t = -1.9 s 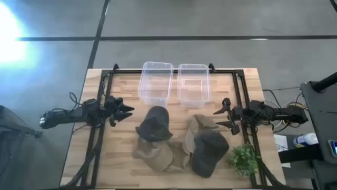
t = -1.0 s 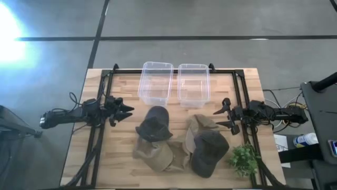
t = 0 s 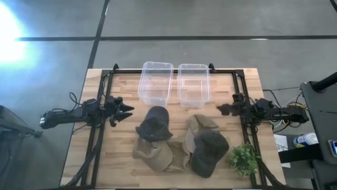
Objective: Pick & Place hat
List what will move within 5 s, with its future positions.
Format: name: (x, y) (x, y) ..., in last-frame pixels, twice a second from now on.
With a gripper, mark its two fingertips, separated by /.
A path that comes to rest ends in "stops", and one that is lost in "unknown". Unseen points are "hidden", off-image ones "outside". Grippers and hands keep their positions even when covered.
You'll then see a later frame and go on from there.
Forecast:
faded black cap: (154, 125) (154, 125) (154, 125) (154, 125) (154, 125) (154, 125) (155, 124) (155, 125) (152, 119) (147, 119) (149, 126)
tan cap: (153, 154) (153, 154) (153, 154) (153, 154) (153, 154) (153, 154) (153, 154) (153, 154) (146, 148) (145, 148) (139, 154)
robot's left gripper: (133, 108)/(132, 113) (130, 98)/(127, 95) (125, 89)/(123, 86) (133, 112)/(129, 113) (135, 116)/(133, 117) (136, 125)/(136, 131) (140, 125)/(142, 131) (145, 126)/(147, 132) (139, 119)/(140, 125) (137, 113)/(141, 117) (148, 126)/(152, 128)
robot's right gripper: (223, 106)/(217, 106) (209, 131)/(211, 129) (203, 140)/(206, 135) (197, 166)/(199, 158) (200, 164)/(201, 156) (179, 146)/(182, 139) (167, 129)/(171, 123) (166, 123)/(171, 120) (167, 127)/(172, 124) (166, 124)/(171, 121) (166, 124)/(171, 120)

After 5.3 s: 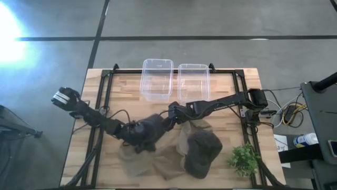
faded black cap: (150, 129) (153, 131) (152, 129) (150, 127) (153, 102) (157, 78) (158, 81) stops
tan cap: (135, 158) (131, 155) (131, 154) (133, 151) (133, 149) (134, 147) (134, 147) (134, 147) (135, 147) (140, 148) (142, 135)
tan cap: (170, 161) (171, 161) (171, 161) (171, 161) (171, 161) (171, 161) (171, 161) (171, 161) (171, 161) (171, 161) (172, 154)
robot's left gripper: (144, 138)/(146, 143) (144, 136)/(145, 142) (145, 136)/(145, 141) (148, 129)/(150, 134) (143, 113)/(145, 118) (133, 113)/(136, 118) (133, 122)/(135, 126) (136, 125)/(139, 130) (130, 141)/(130, 147) (135, 151)/(135, 156) (145, 130)/(148, 131)
robot's right gripper: (165, 122)/(170, 119) (163, 126)/(168, 123) (157, 127)/(160, 124) (158, 127)/(158, 127) (169, 96)/(169, 96) (167, 74)/(167, 74) (161, 87)/(162, 87) (168, 90)/(172, 85) (178, 130)/(182, 124) (174, 138)/(179, 133) (165, 131)/(170, 128)

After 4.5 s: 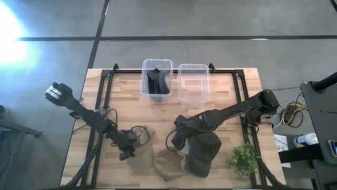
tan cap: (140, 148) (142, 135) (144, 123) (154, 108) (168, 90) (181, 72) (189, 78) (192, 87) stops
tan cap: (171, 161) (172, 154) (173, 147) (174, 144) stops
tan cap: (192, 135) (197, 132) (201, 130) stops
robot's left gripper: (135, 151)/(135, 156) (145, 130)/(148, 131) (147, 127)/(150, 127) (144, 128)/(147, 129) (149, 134)/(151, 136) (140, 123)/(142, 127) (141, 123)/(144, 126) (141, 122)/(144, 126) (142, 122)/(145, 125) (147, 127)/(150, 132) (164, 136)/(165, 141)
robot's right gripper: (174, 138)/(179, 133) (165, 131)/(170, 128) (161, 131)/(167, 128) (153, 129)/(157, 127) (153, 126)/(153, 126) (170, 93)/(170, 93) (202, 83)/(202, 83) (196, 85)/(196, 85) (191, 83)/(197, 81) (193, 125)/(198, 120) (181, 146)/(186, 141)

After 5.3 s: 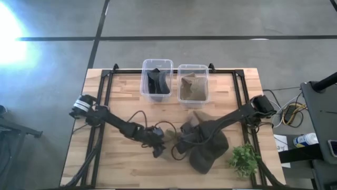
tan cap: (174, 144) (157, 138) (147, 129) (153, 134) (156, 135) (161, 131) (171, 116) (183, 98) (192, 85) stops
robot's left gripper: (164, 143)/(166, 147) (139, 134)/(142, 138) (145, 124)/(148, 128) (152, 133)/(155, 136) (162, 133)/(165, 136) (167, 130)/(170, 135) (156, 114)/(159, 118) (153, 109)/(156, 114) (155, 114)/(159, 118) (155, 114)/(159, 119) (156, 118)/(159, 122)
robot's right gripper: (183, 143)/(188, 139) (190, 139)/(196, 136) (170, 131)/(175, 129) (173, 130)/(177, 129) (174, 131)/(179, 130) (169, 135)/(170, 134) (177, 119)/(177, 119) (202, 82)/(202, 82) (194, 86)/(194, 86) (186, 91)/(189, 90) (199, 100)/(204, 96)

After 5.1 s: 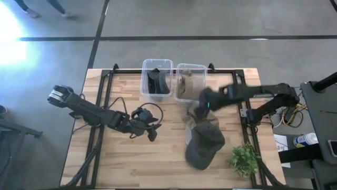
tan cap: (201, 126) (196, 131) (174, 151) (168, 154) (160, 146) (152, 139) (150, 137) (152, 139) (153, 140) (158, 131) (167, 105)
black cap: (204, 146) (201, 149) (187, 162) (188, 165) (190, 163) (193, 160) (194, 160) (193, 158) (190, 155) (187, 153) (186, 153)
robot's left gripper: (158, 119)/(161, 123) (162, 127)/(165, 132) (159, 128)/(161, 133) (164, 135)/(165, 140) (156, 143)/(158, 148) (140, 133)/(143, 137) (138, 138)/(142, 141) (142, 139)/(145, 142) (141, 141)/(144, 145) (143, 143)/(146, 146) (152, 141)/(155, 144)
robot's right gripper: (200, 110)/(205, 106) (198, 126)/(204, 122) (170, 154)/(172, 149) (170, 141)/(173, 135) (185, 156)/(188, 150) (190, 147)/(195, 142) (170, 144)/(175, 141) (160, 147)/(165, 145) (170, 142)/(175, 139) (160, 139)/(163, 137) (161, 139)/(161, 139)

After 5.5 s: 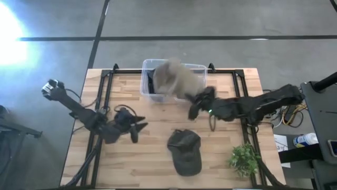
tan cap: (176, 79) (191, 79) (190, 84) stops
black cap: (185, 153) (185, 153) (185, 153) (186, 153) (186, 153) (186, 153) (181, 153) (177, 153) (175, 151) (172, 148) (171, 147)
robot's left gripper: (145, 118)/(148, 122) (145, 120)/(147, 124) (145, 121)/(148, 123) (145, 118)/(148, 121) (163, 127)/(163, 132) (176, 139)/(175, 144) (167, 147)/(167, 152) (165, 148)/(166, 154) (166, 146)/(167, 152) stops
robot's right gripper: (184, 94)/(185, 94) (191, 86)/(191, 86) (186, 82)/(187, 82) (196, 79)/(201, 76) (196, 135)/(201, 132) (191, 167)/(196, 164) (191, 168)/(195, 165) (189, 141)/(193, 139) (191, 169)/(196, 169) (180, 157)/(184, 157) (176, 147)/(176, 147)

